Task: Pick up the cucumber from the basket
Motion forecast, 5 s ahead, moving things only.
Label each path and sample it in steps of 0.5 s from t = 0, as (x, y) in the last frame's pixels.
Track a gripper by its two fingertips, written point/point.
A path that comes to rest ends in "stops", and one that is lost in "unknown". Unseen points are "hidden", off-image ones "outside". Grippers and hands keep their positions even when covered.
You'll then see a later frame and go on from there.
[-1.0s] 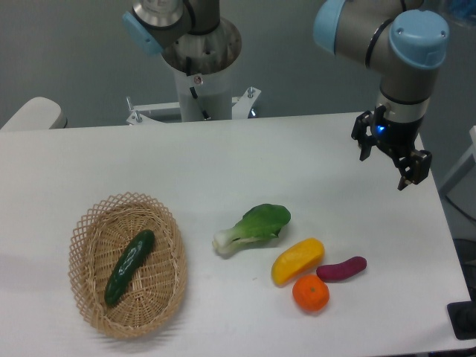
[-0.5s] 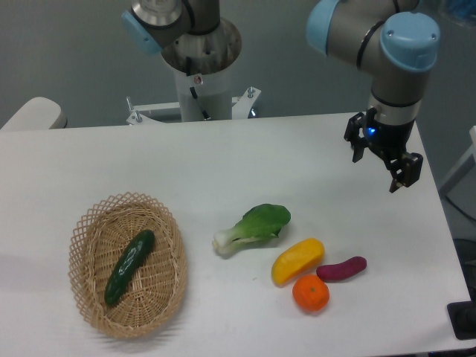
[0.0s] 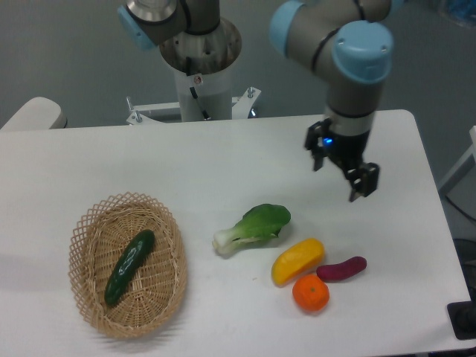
green cucumber: (129, 267) (129, 267) (129, 267) (129, 267) (129, 267) (129, 267) (134, 268) (148, 270) (161, 271) (204, 261) (285, 237)
gripper: (355, 197)/(321, 169) (276, 218)/(236, 198) (207, 232)/(167, 217) (163, 253)/(125, 238) (146, 265)/(110, 249) (144, 270)/(110, 255) (143, 270)/(117, 258) (136, 270)/(124, 264) (138, 277)/(127, 271) (212, 267)/(200, 260) (307, 236)/(295, 229)

